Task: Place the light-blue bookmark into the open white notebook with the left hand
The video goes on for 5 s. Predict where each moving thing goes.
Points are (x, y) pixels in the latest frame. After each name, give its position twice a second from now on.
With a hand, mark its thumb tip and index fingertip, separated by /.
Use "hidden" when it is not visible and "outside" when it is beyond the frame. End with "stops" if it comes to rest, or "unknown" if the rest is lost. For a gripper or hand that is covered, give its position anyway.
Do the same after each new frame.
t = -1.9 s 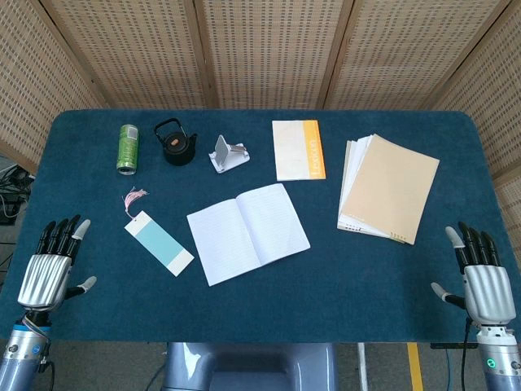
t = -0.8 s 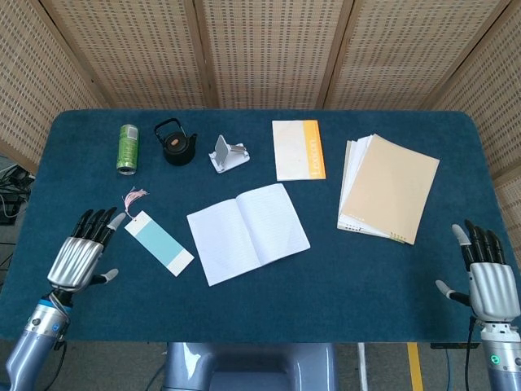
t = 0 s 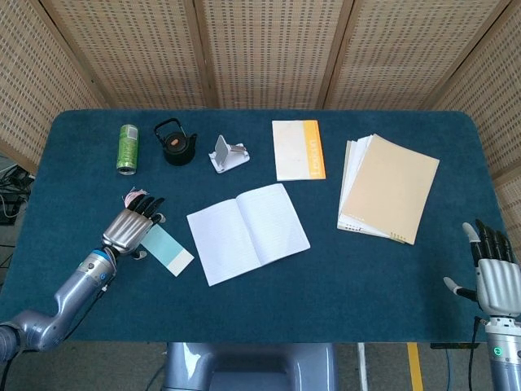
light-blue bookmark with pink tassel: (159, 243) (159, 243) (159, 243) (159, 243) (159, 243) (157, 244) (159, 239) (182, 232) (214, 228) (225, 230) (234, 231)
left robot hand: (145, 253)/(164, 219) (144, 257)/(164, 224) (151, 258)/(170, 227) (154, 258)/(173, 228) (154, 258)/(171, 231) (153, 258)/(169, 233) (155, 253)/(173, 226) (176, 245)/(196, 221) (210, 239)/(231, 221) (222, 239)/(243, 222) (230, 239)/(251, 225)
right robot hand: (445, 279)/(465, 224) (445, 279)/(466, 224) (447, 278)/(468, 224) (448, 278)/(469, 224) (447, 278)/(468, 224) (447, 278)/(468, 224) (447, 277)/(468, 223) (449, 277)/(471, 223) (453, 275)/(477, 222) (453, 275)/(479, 222) (456, 275)/(483, 222)

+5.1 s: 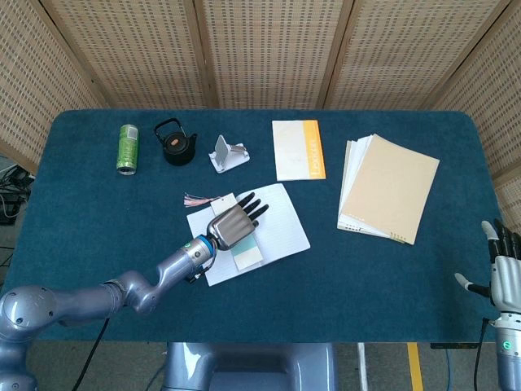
left robot hand: (232, 239)/(253, 226) (235, 241)/(260, 227) (230, 243)/(270, 216) (215, 254)/(254, 227) (211, 261)/(244, 241) (210, 264)/(239, 247) (209, 261)/(238, 244) (207, 259)/(235, 241) (210, 260)/(238, 243) (212, 259)/(241, 242) (200, 256)/(226, 231)

